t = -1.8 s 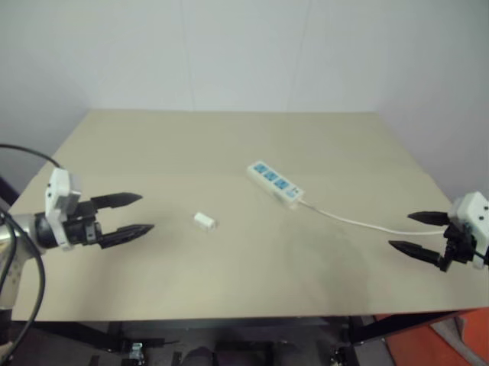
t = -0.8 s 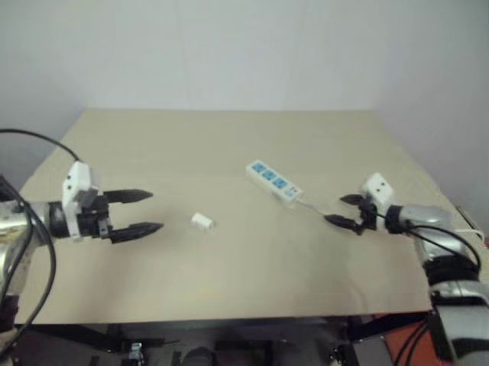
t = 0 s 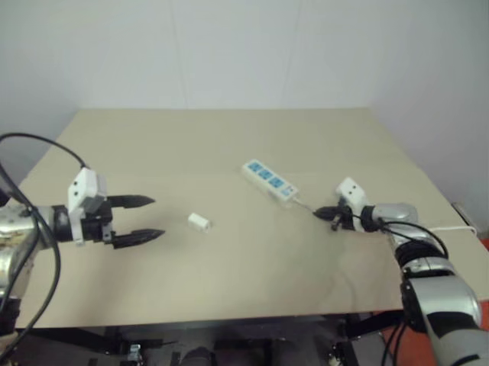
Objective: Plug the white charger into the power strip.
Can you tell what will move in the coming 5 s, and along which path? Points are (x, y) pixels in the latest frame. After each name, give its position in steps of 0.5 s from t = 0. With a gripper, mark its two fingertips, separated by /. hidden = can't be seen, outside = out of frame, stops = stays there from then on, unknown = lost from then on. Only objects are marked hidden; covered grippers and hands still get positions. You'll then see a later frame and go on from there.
white power strip with blue sockets: (270, 182) (270, 196) (270, 204) stops
left gripper: (165, 231)/(155, 201) (165, 229)/(157, 199) (168, 228)/(160, 197) (170, 228)/(161, 198) (170, 228)/(161, 198) (182, 221)/(177, 189) (204, 219)/(210, 190) (210, 236)/(226, 213) (203, 236)/(219, 213) (196, 236)/(212, 213) (203, 233)/(211, 217)
right gripper: (313, 213)/(315, 211) (302, 231)/(312, 219) (290, 233)/(308, 217) (277, 224)/(298, 210) stops

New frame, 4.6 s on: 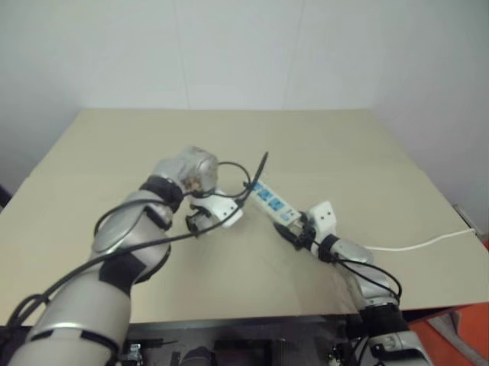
white power strip with blue sockets: (270, 204) (270, 204) (270, 204) (246, 220) (227, 235) (228, 239) (228, 239) (228, 240) (226, 240) stops
white charger: (199, 222) (204, 221) (246, 190) (240, 210) (236, 225) (241, 225) (243, 227) (243, 230) (239, 234) (236, 237) (236, 238)
left gripper: (197, 236)/(213, 214) (204, 232)/(211, 218) (250, 196)/(255, 185) (246, 212)/(249, 201) (245, 224)/(246, 214) (250, 223)/(250, 214) (253, 225)/(253, 216) (252, 229)/(252, 220) (248, 233)/(247, 223) (244, 238)/(243, 227) (241, 245)/(241, 227)
right gripper: (274, 223)/(295, 211) (274, 223)/(295, 211) (274, 225)/(296, 212) (261, 239)/(274, 218) (251, 251)/(257, 225) (253, 255)/(259, 227) (253, 255)/(259, 228) (253, 256)/(258, 228) (251, 257)/(257, 229) stops

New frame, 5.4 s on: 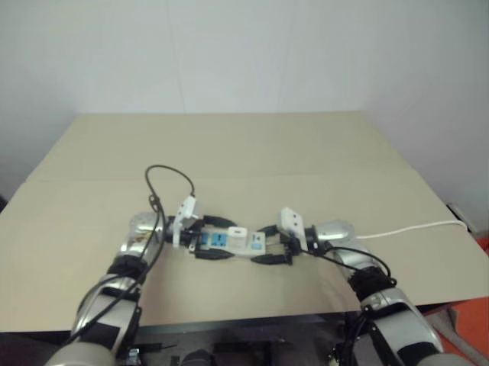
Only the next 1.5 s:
left gripper: (235, 255)/(237, 226) (194, 244)/(195, 213) (157, 246)/(152, 215) (151, 251)/(142, 220)
right gripper: (250, 259)/(255, 231) (267, 260)/(271, 231) (309, 261)/(311, 229) (336, 258)/(340, 226)

